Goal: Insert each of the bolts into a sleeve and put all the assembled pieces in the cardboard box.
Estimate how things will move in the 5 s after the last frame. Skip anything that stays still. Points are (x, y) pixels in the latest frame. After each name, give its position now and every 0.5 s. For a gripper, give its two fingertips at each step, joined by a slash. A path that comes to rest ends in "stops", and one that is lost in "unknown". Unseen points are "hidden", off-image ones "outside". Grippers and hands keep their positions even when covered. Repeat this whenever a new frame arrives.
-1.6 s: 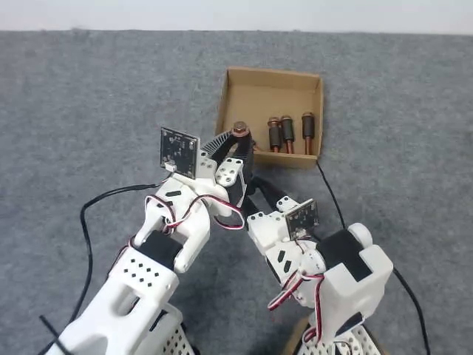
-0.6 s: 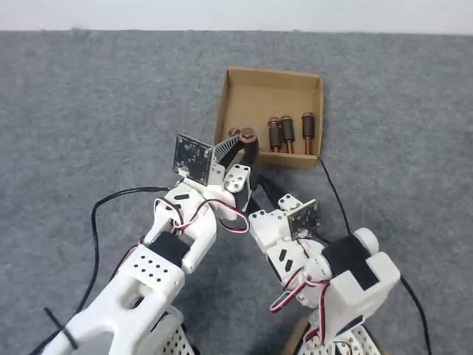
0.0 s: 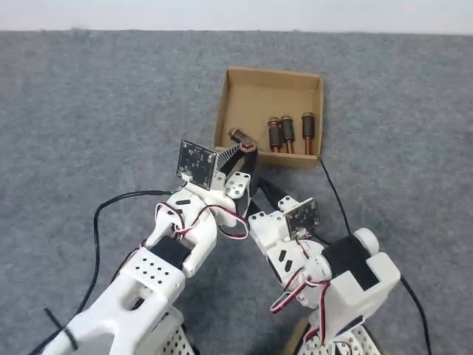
copper bolt: (248, 158) (247, 168) (249, 175) (255, 176) (257, 180) (257, 181) (257, 180) (259, 180) (265, 177) (267, 161) (262, 148)
black sleeve: (253, 184) (251, 184) (251, 183) (255, 181) (256, 182) (256, 183) (256, 182) (258, 182) (264, 177) (267, 161) (262, 147)
left gripper: (242, 146)/(255, 151) (240, 157)/(253, 162) (238, 163)/(254, 169) (236, 163)/(259, 171) (242, 167)/(265, 176) (206, 161)/(232, 165) (159, 167)/(185, 166) (127, 186)/(153, 182) (126, 205)/(148, 201) (127, 207)/(137, 205) (127, 207)/(137, 205)
right gripper: (245, 183)/(259, 178) (244, 183)/(257, 178) (245, 182)/(258, 177) (248, 180)/(263, 175) (249, 179)/(264, 175) (249, 179)/(265, 174) (249, 178)/(265, 174) (250, 178)/(266, 174) (256, 174)/(272, 170) (259, 158)/(275, 155) (255, 145)/(271, 141)

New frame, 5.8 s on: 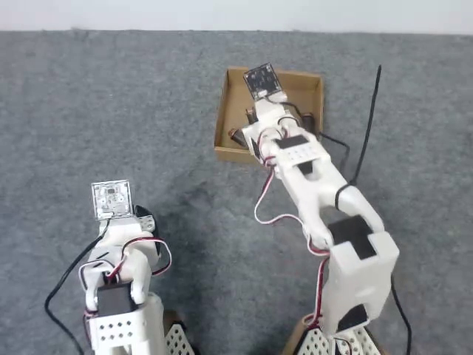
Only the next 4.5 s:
copper bolt: (256, 126) (259, 129) (262, 132) stops
black sleeve: (255, 124) (258, 127) (261, 131) stops
left gripper: (127, 207)/(137, 205) (127, 207)/(137, 205) (127, 207)/(137, 205) (127, 207)/(137, 205) (127, 207)/(137, 205) (127, 207)/(137, 205) (133, 207)/(144, 205) (145, 215)/(155, 214) (141, 232)/(151, 231) (138, 235)/(147, 234)
right gripper: (248, 123)/(264, 118) (272, 128)/(286, 124) (295, 132)/(309, 129) (319, 140)/(333, 138) (349, 164)/(360, 164) (357, 196)/(365, 196) (343, 214)/(351, 214) (335, 221)/(343, 219) (332, 239)/(340, 238) (331, 243)/(339, 242)

